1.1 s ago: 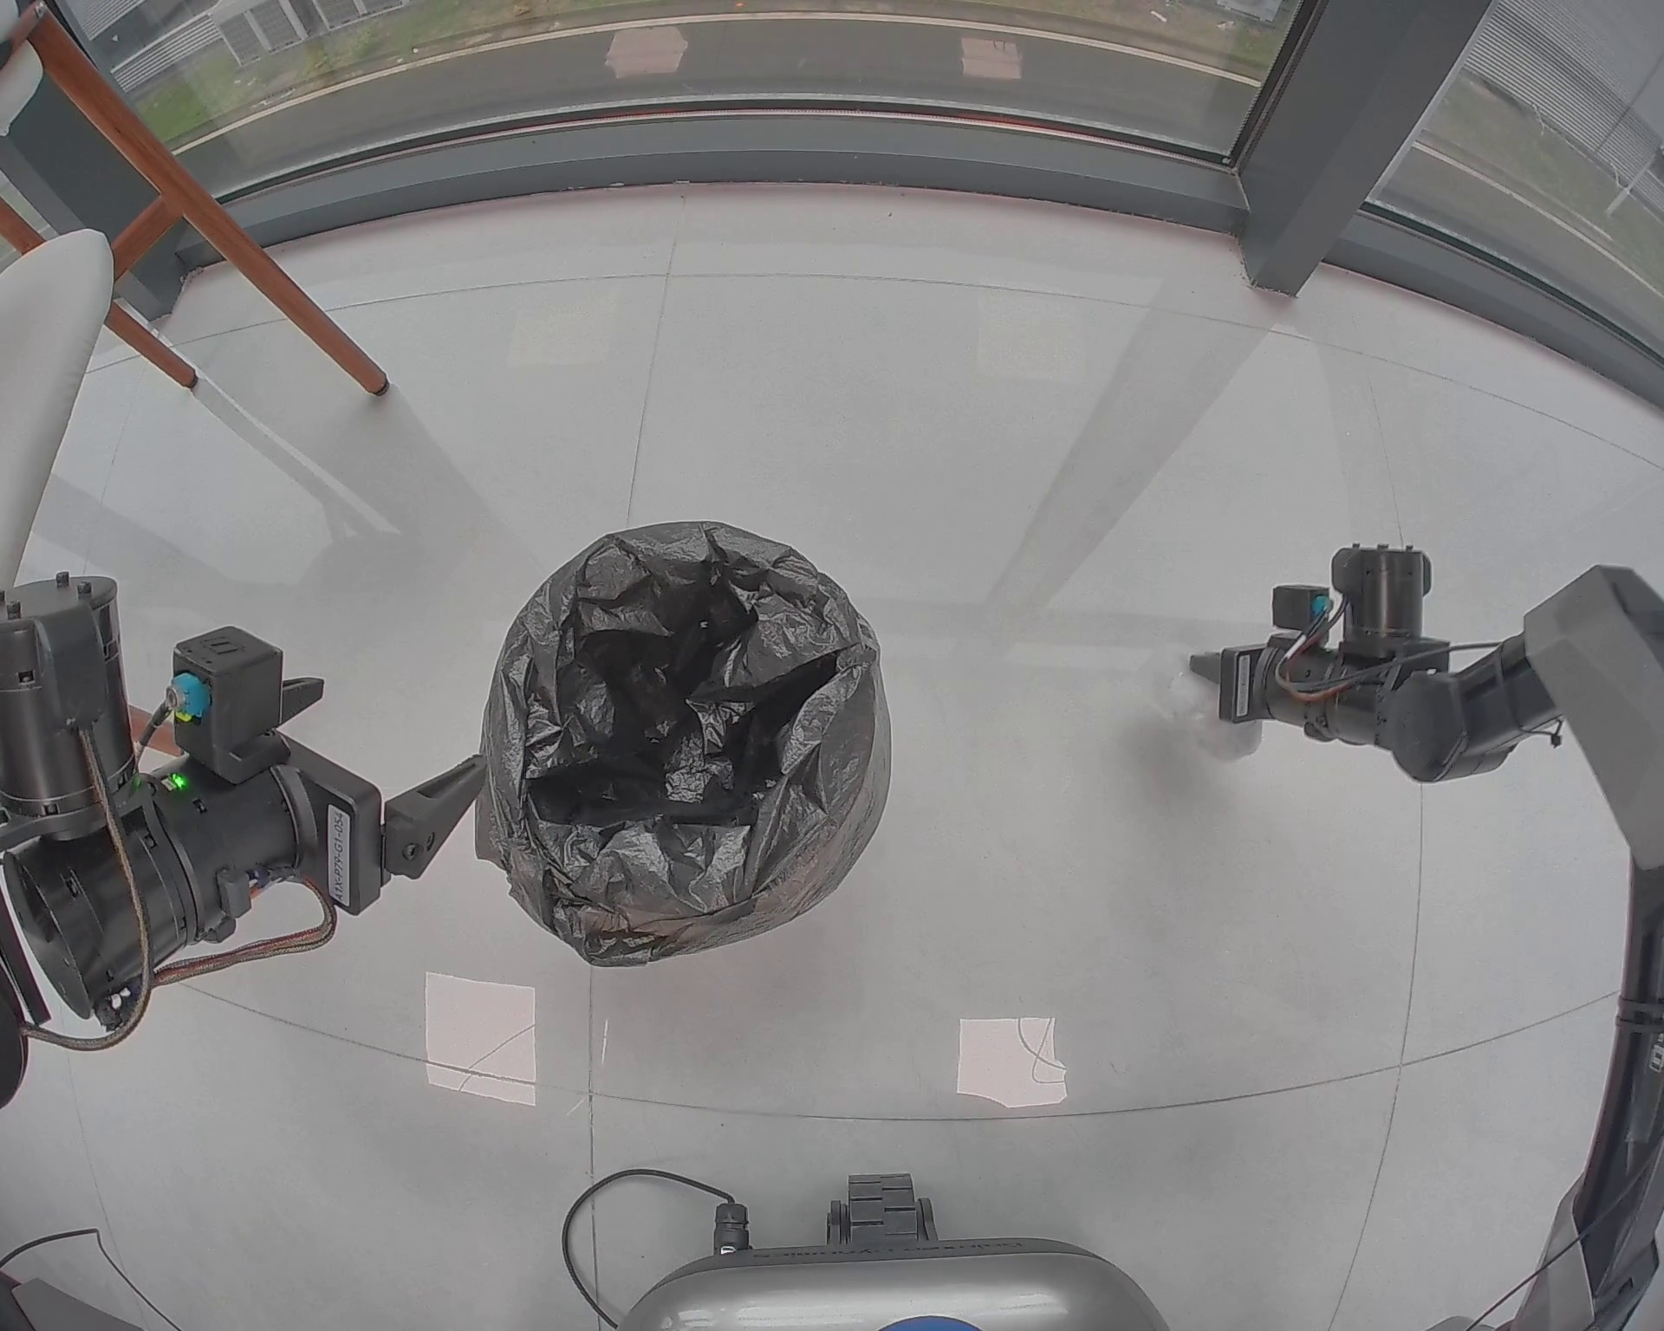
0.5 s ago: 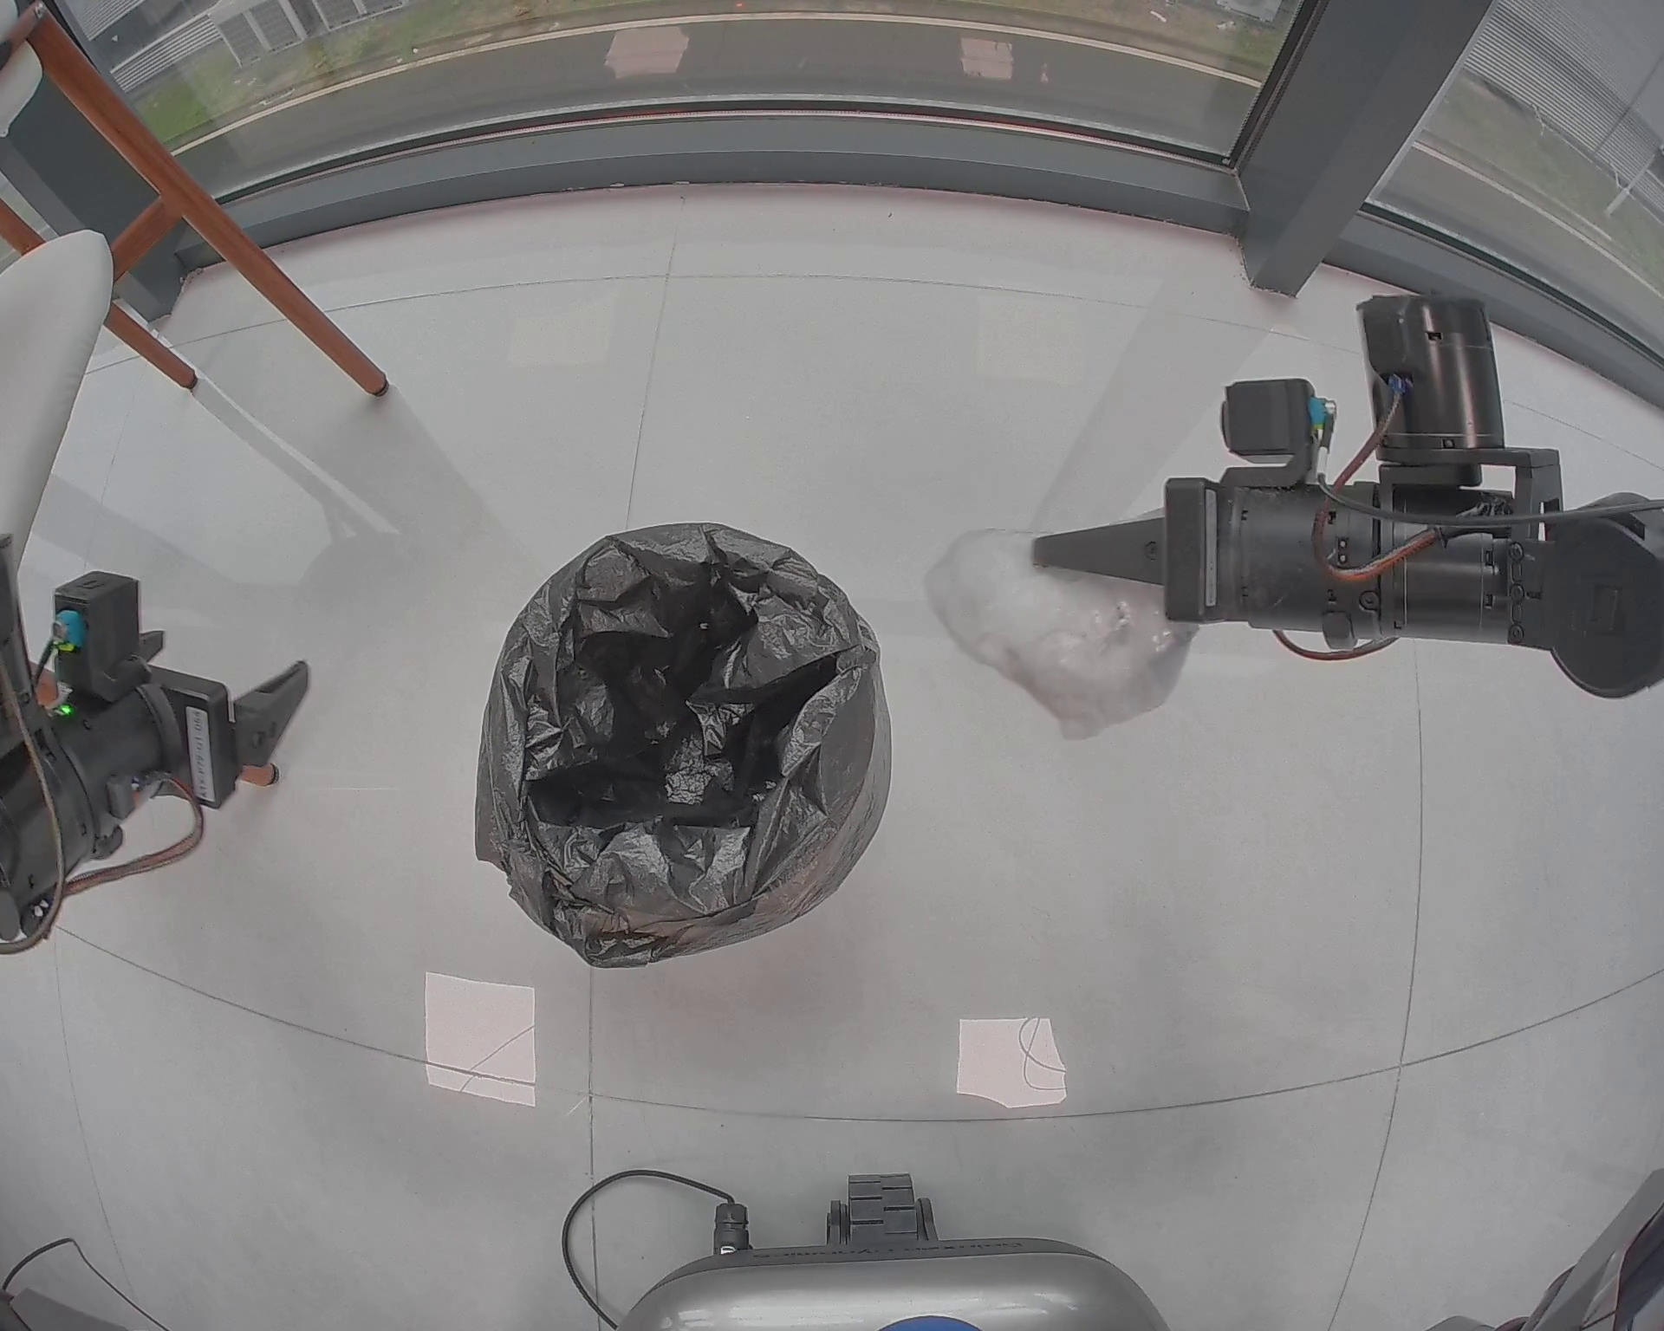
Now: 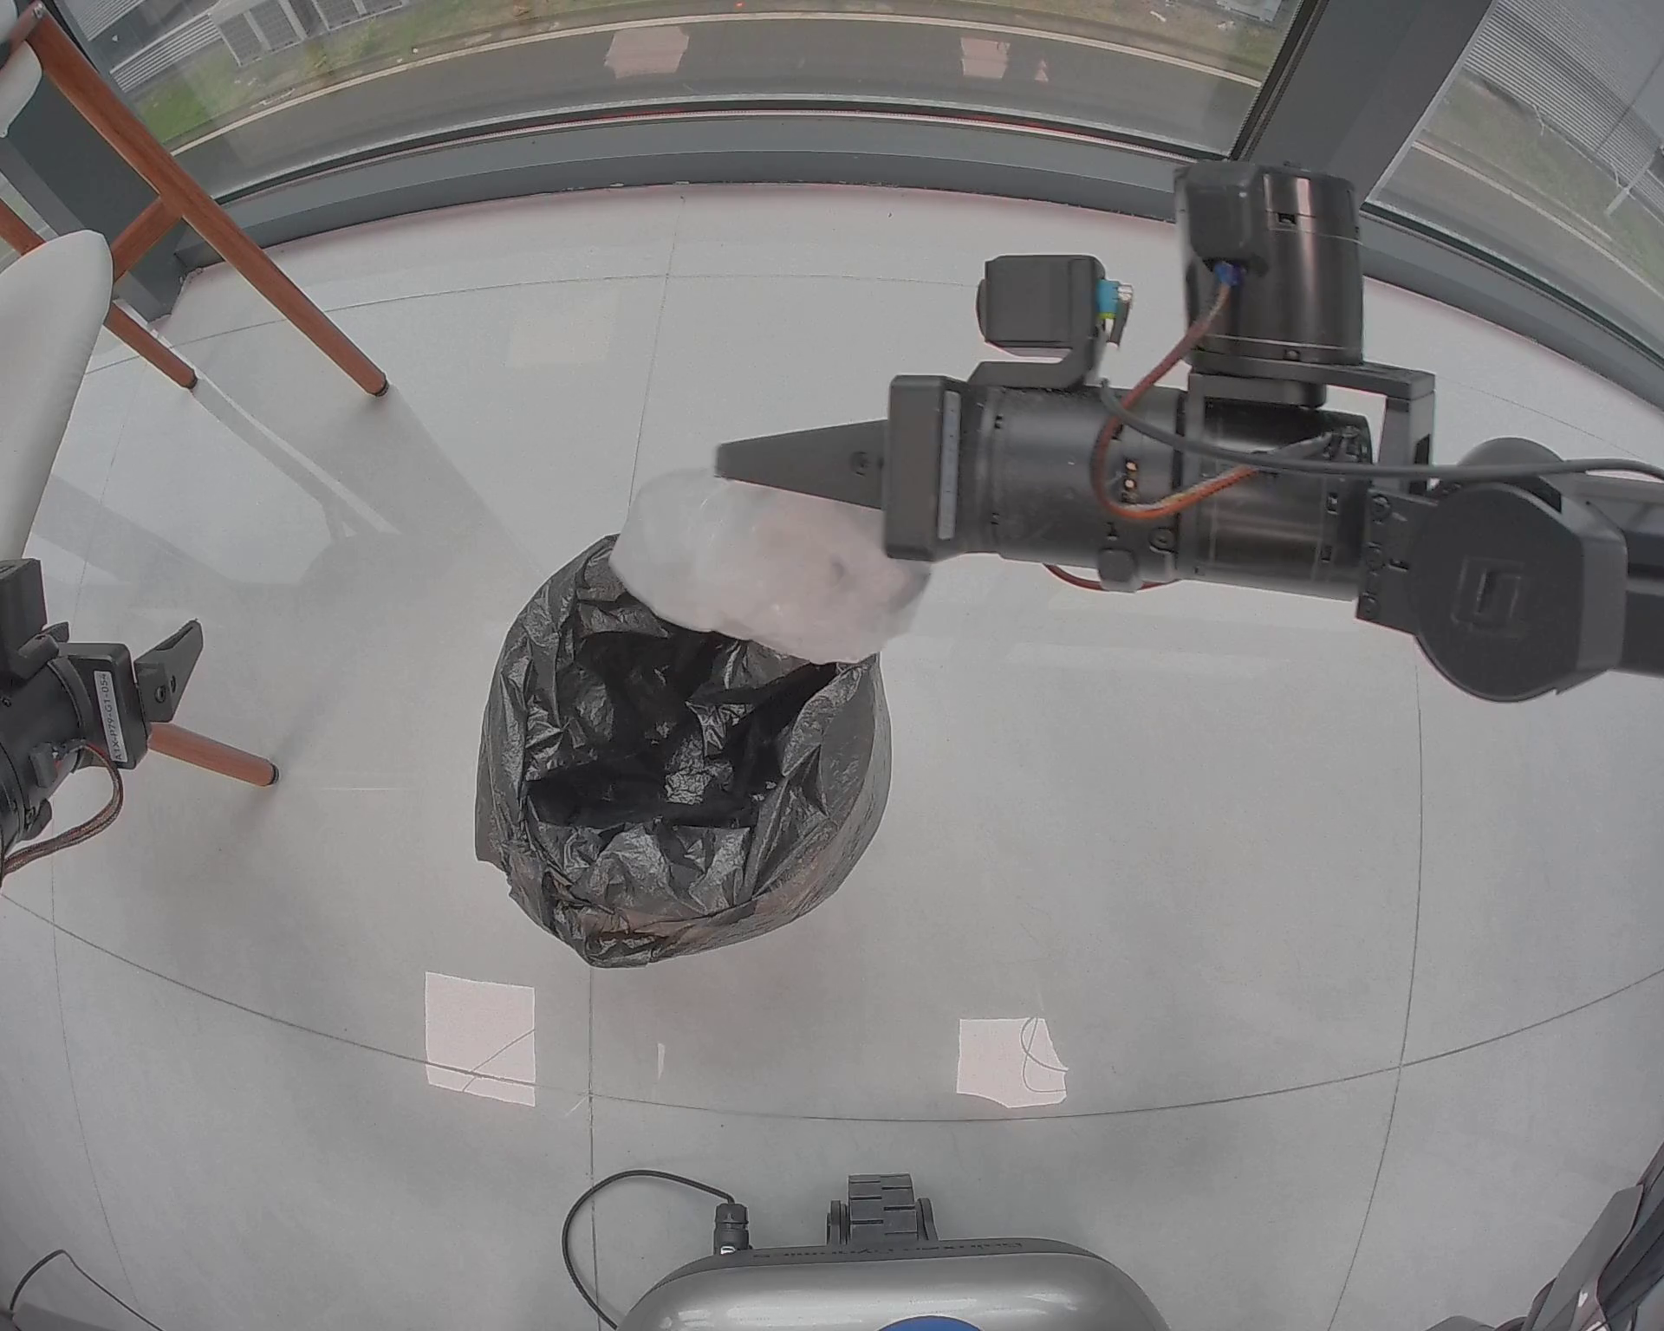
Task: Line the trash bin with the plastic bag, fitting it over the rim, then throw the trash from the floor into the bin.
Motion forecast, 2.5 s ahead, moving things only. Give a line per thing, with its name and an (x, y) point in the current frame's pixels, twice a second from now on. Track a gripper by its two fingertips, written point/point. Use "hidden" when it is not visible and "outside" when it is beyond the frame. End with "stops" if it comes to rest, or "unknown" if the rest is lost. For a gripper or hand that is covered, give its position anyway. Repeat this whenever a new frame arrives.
crumpled white plastic trash: (770, 562) (692, 741) stops
robot's left gripper: (70, 638)/(195, 639) (71, 645)/(195, 645) (96, 791)/(220, 805) (140, 1024)/(268, 1100) (114, 1126)/(237, 1190) (102, 1123)/(230, 1199)
robot's right gripper: (723, 451)/(765, 451) (903, 361)/(1014, 413) (1300, 695)/(1375, 691) (1525, 997)/(1598, 946) (1538, 1126)/(1628, 1061) (1574, 1103)/(1660, 1049)

